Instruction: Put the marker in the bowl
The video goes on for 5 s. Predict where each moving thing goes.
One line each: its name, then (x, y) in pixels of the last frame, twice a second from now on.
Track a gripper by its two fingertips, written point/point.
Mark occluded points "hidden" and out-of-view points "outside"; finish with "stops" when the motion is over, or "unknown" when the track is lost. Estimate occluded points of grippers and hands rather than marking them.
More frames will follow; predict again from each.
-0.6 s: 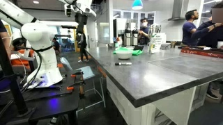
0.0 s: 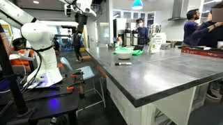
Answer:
black and white marker: (123, 64) (123, 64) (123, 64) (123, 64) (123, 64) (123, 64) (123, 64) (122, 54) (117, 44) (120, 46) (123, 47)
gripper: (79, 40)/(77, 41) (86, 40)/(85, 41) (104, 47)/(103, 46) (119, 56)/(117, 54) (127, 61)/(124, 58) (131, 65)/(128, 63) (131, 65)/(130, 64) (130, 54)/(129, 53) (124, 44)/(124, 44) (125, 48)/(125, 48) (129, 49)/(128, 48)

